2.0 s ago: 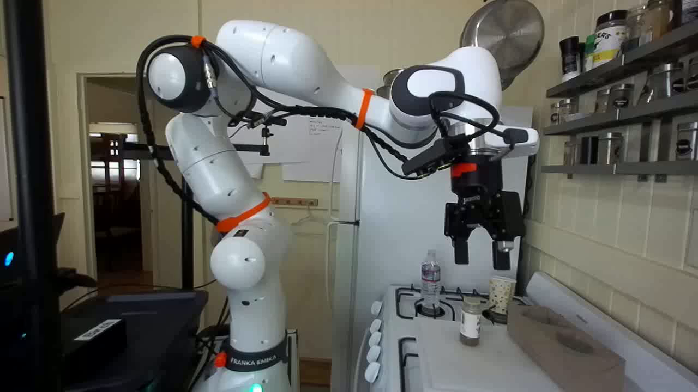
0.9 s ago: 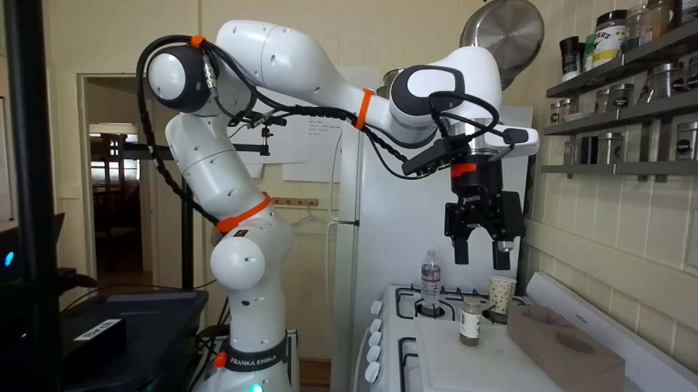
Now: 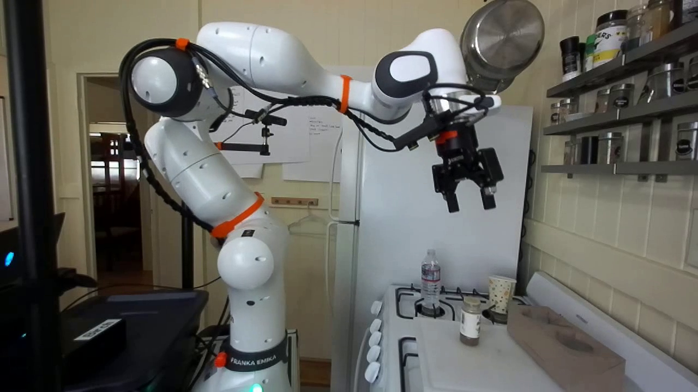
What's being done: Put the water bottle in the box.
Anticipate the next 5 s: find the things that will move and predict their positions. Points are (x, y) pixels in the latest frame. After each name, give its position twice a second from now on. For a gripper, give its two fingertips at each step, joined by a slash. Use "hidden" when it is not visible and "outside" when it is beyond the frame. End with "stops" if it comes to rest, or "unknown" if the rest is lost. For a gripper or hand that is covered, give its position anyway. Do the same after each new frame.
gripper: (490, 211)/(456, 214) (461, 160)/(433, 173) (464, 164)/(435, 175) (454, 195)/(428, 203) (438, 235)/(413, 236) (440, 237)/(415, 237) (442, 252)/(417, 250) (438, 256)/(423, 255) (436, 257)/(418, 256) (436, 258)/(411, 255) (439, 254)/(417, 252)

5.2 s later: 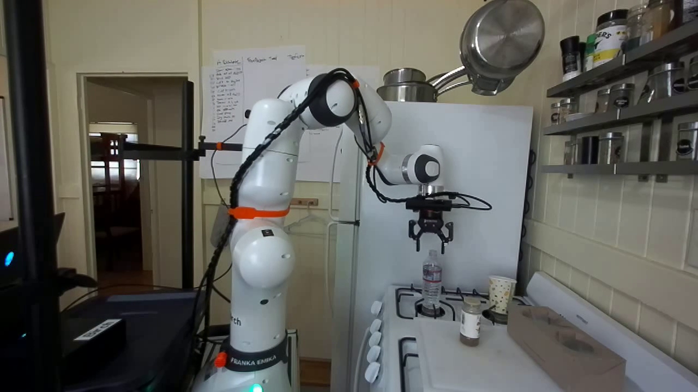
clear plastic water bottle: (432, 282) (432, 282) (432, 282) (432, 281) (432, 272) (433, 263) (448, 255) (470, 247) (503, 242) (523, 243) (527, 251)
gripper: (443, 254)/(420, 252) (444, 251)/(425, 250) (444, 254)/(426, 253) (439, 254)/(428, 254) (438, 254)/(429, 253) (435, 236)/(426, 237) (447, 223)/(437, 224) (459, 222)/(449, 222) (510, 200)/(498, 202) (530, 202)/(517, 202) (530, 212)/(518, 212)

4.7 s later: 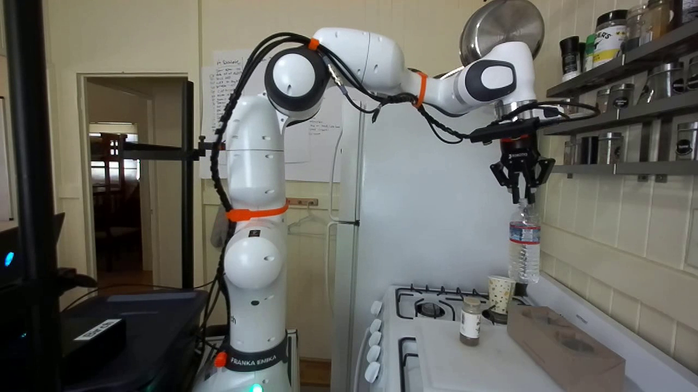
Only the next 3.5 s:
clear plastic water bottle: (525, 244) (529, 258) (534, 270) (542, 282) (547, 293) (545, 302) (545, 308) (545, 309)
gripper: (532, 204)/(519, 204) (531, 219)/(519, 218) (543, 233)/(531, 232) (551, 242)/(539, 241) (555, 254)/(543, 252) (552, 265)/(540, 263) (565, 249)/(537, 246) (532, 211)/(500, 209)

